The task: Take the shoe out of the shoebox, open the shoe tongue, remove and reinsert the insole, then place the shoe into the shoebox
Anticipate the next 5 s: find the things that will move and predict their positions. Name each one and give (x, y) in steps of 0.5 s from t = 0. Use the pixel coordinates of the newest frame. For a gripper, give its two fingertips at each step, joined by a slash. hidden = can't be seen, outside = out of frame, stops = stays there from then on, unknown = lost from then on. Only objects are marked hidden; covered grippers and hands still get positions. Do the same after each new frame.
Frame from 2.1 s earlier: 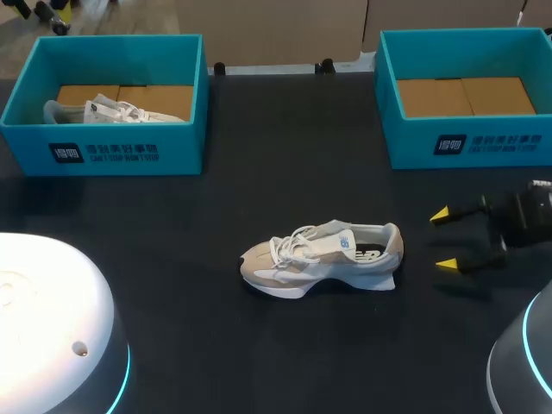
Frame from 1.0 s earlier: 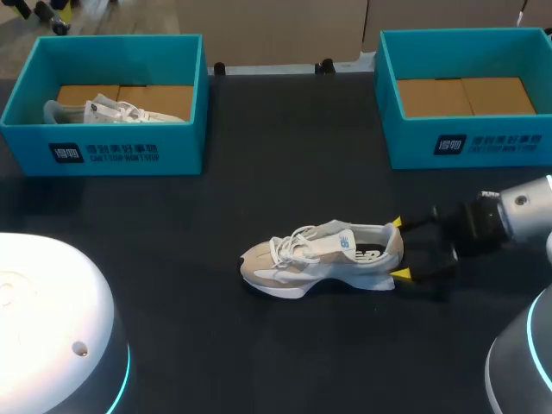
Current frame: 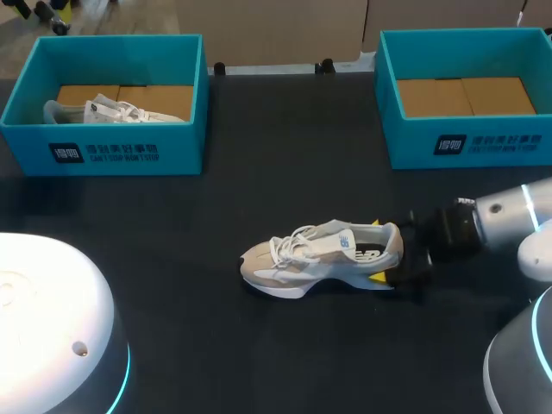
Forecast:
robot's left gripper: (65, 19)/(28, 16) (65, 19)/(28, 16) (65, 19)/(28, 16) (65, 19)/(28, 16) (69, 19)/(30, 20) (94, 23)/(46, 31) (120, 44)/(75, 61) (134, 61)/(107, 88) (145, 65)/(125, 91) (145, 63)/(136, 91) (155, 73)/(171, 102)

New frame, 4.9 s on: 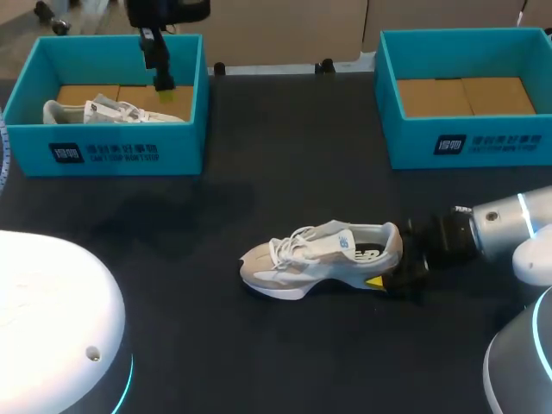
robot's left gripper: (153, 70)/(164, 100) (153, 81)/(188, 104) (152, 89)/(195, 105) (184, 123)/(237, 126) (228, 155)/(280, 156) (266, 178)/(318, 177) (295, 215)/(347, 216) (302, 224)/(353, 225) (302, 225)/(353, 225) (317, 233)/(366, 234) (323, 237)/(370, 240)

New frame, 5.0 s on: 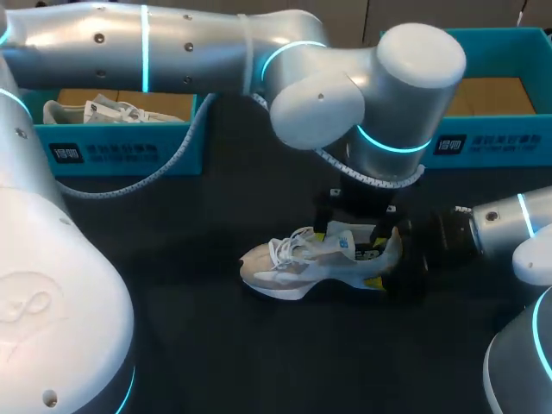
robot's left gripper: (323, 237)/(370, 240) (320, 244)/(364, 249) (312, 245)/(355, 253) (297, 244)/(339, 256) (284, 241)/(328, 251) (292, 239)/(305, 241) (291, 234)/(293, 234) (263, 241)/(266, 241) (236, 255)/(255, 254) (220, 265)/(246, 263) (214, 267)/(244, 264)

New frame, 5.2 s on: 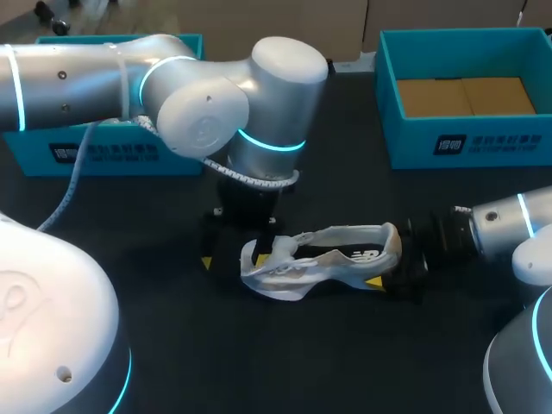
robot's left gripper: (210, 264)/(251, 261) (220, 246)/(266, 242) (228, 238)/(275, 234) (246, 217)/(295, 224) (269, 190)/(312, 214) (332, 194)/(347, 218) (347, 222)/(347, 223) (345, 225)/(346, 226) (347, 234)/(347, 235) (350, 246)/(351, 247) (347, 262)/(347, 262)

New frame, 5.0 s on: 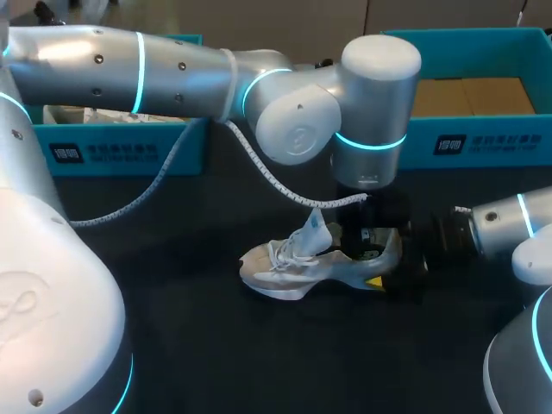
black and blue insole: (326, 260) (326, 260) (326, 260) (326, 260) (326, 260) (325, 257) (324, 252) (323, 247) (330, 243) (339, 239) (343, 243)
robot's left gripper: (347, 262)/(347, 262) (348, 266)/(348, 266) (346, 266)/(346, 268) (342, 260)/(343, 276) (339, 264)/(339, 273) (338, 263)/(338, 265) (331, 251)/(331, 252) (328, 244)/(328, 246) (334, 235)/(333, 236) (350, 231)/(350, 232) (358, 224)/(358, 240)

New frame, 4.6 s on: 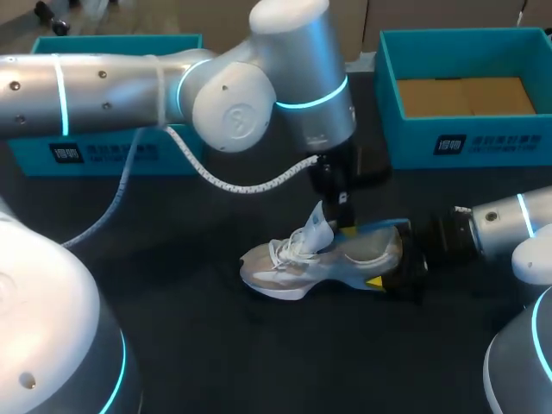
black and blue insole: (341, 240) (343, 244) (344, 245) (344, 245) (344, 246) (344, 245) (344, 244) (345, 242) (353, 237) (374, 227) (388, 206)
robot's left gripper: (351, 231)/(351, 233) (359, 223)/(358, 241) (362, 230)/(361, 254) (365, 229)/(368, 250) (367, 234)/(371, 255) (365, 231)/(370, 250) (361, 232)/(366, 249) (363, 242)/(363, 244) (370, 238)/(371, 241) (388, 221)/(389, 224) (405, 193)/(405, 196)

